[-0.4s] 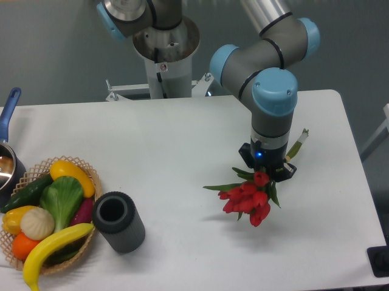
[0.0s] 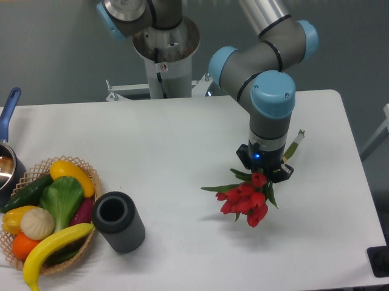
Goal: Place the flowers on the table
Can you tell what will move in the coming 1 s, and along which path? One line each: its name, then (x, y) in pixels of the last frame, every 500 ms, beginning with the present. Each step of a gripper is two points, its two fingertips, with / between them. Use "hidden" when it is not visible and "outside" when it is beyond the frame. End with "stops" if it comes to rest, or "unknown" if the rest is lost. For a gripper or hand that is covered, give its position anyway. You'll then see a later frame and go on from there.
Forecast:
bunch of red tulips: (250, 190) (230, 192) (230, 199)
robot gripper: (258, 178)/(269, 182) (237, 181)/(248, 185) (219, 181)/(247, 192)

